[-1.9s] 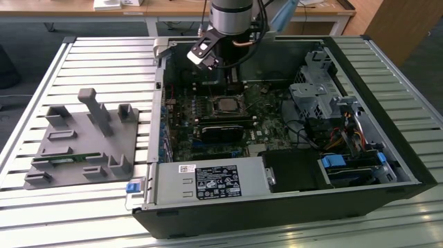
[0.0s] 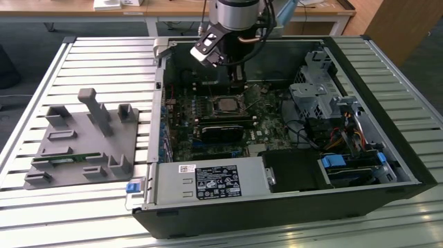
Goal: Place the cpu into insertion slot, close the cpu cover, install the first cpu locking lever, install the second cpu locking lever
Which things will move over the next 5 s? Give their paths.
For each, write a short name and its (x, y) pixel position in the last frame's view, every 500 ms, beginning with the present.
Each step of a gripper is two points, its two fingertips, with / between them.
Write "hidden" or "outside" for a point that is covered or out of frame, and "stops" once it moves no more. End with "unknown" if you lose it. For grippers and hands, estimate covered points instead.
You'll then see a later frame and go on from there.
gripper: (234, 97)/(234, 97) (240, 96)/(240, 96) (246, 96)/(246, 96) (251, 96)/(251, 96) (254, 95)/(254, 95) (256, 94)/(256, 94) (259, 94)/(259, 94) (262, 93)/(262, 93) (266, 93)/(266, 92) stops

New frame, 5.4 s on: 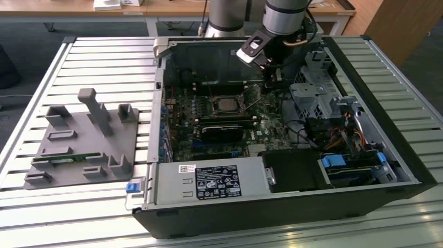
metal CPU locking lever: (252, 104) (252, 104) (251, 104) (251, 103) (250, 103) (249, 102) (248, 102) (247, 101) (245, 101) stops
gripper: (265, 96)/(265, 96) (263, 96)/(263, 96) (261, 97)/(261, 96) (261, 97)/(261, 97) (260, 97)/(260, 97) (258, 97)/(258, 97) (257, 97)/(257, 97) (254, 97)/(254, 97) (251, 98)/(251, 98) (248, 98)/(248, 98) (245, 98)/(245, 98)

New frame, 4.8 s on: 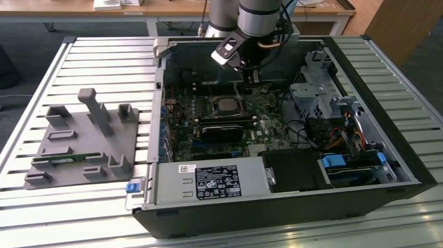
gripper: (246, 98)/(246, 98) (244, 99)/(244, 99) (242, 100)/(242, 100) (238, 101)/(238, 101) (235, 101)/(235, 101) (231, 101)/(231, 101) stops

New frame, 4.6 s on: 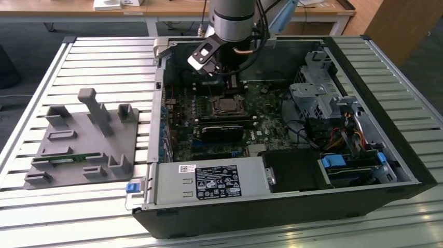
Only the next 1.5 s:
gripper: (228, 102)/(228, 102) (228, 102)/(228, 102) (229, 99)/(229, 99) (229, 93)/(229, 93)

